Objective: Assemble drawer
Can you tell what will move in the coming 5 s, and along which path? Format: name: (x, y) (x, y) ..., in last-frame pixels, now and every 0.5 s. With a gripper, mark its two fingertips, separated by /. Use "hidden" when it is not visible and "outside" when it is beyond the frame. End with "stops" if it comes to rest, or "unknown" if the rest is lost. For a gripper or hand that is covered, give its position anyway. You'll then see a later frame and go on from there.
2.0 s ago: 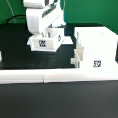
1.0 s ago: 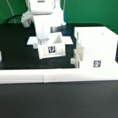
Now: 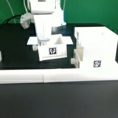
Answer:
white drawer tray with knob: (51, 47) (51, 46) (51, 46) (53, 47) (55, 47) (56, 48) (57, 48) (58, 48) (58, 48) (60, 48) (61, 48)
robot gripper: (44, 46)/(44, 45) (43, 45)/(43, 44) (44, 45)/(44, 44) (46, 45)/(46, 44) (48, 46)/(48, 45) (49, 46)/(49, 45) (51, 47)/(51, 46) (51, 47)/(51, 46) (51, 47)/(51, 46) (53, 47)/(53, 46) (54, 47)/(54, 46)

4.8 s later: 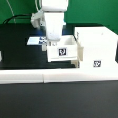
white drawer tray with knob: (61, 48) (61, 48) (62, 48) (62, 49) (64, 50) (65, 50) stops
robot gripper: (54, 47)/(54, 46) (54, 47)/(54, 46) (56, 47)/(55, 46) (56, 47)/(56, 46) (57, 48)/(57, 47) (58, 49)/(58, 48) stops

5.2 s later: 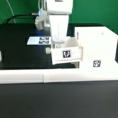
white drawer tray with knob: (65, 50) (67, 50) (68, 50) (68, 50) (68, 50) (69, 50) (70, 49) (71, 50) (71, 49) stops
robot gripper: (58, 49)/(58, 48) (59, 49)/(59, 48) (60, 49)/(60, 48) (61, 49)/(60, 48) (61, 49)/(61, 48) (61, 49)/(61, 48) (61, 48)/(61, 47) (62, 48)/(62, 47) (63, 49)/(62, 47) (61, 44)/(60, 41) (56, 37)/(55, 35)

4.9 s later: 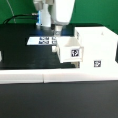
white drawer tray with knob: (72, 49) (72, 49) (72, 49) (73, 49) (74, 49) (74, 49) (74, 49) (74, 49) (79, 48) (78, 49) (78, 49)
robot gripper: (58, 36)/(57, 34) (48, 39)/(48, 37) (43, 51)/(43, 47) (51, 52)/(50, 49) (56, 52)/(56, 50) (54, 52)/(53, 50) (53, 52)/(53, 51) (55, 49)/(54, 48) (61, 49)/(60, 48) (59, 49)/(59, 48) (53, 49)/(53, 48)

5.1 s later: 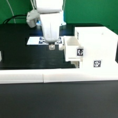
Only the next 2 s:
white drawer tray with knob: (78, 49) (84, 49) (90, 49) stops
robot gripper: (52, 49)/(52, 48) (62, 52)/(61, 51) (65, 51)/(65, 50) (53, 48)/(54, 45) (53, 46)/(58, 37)

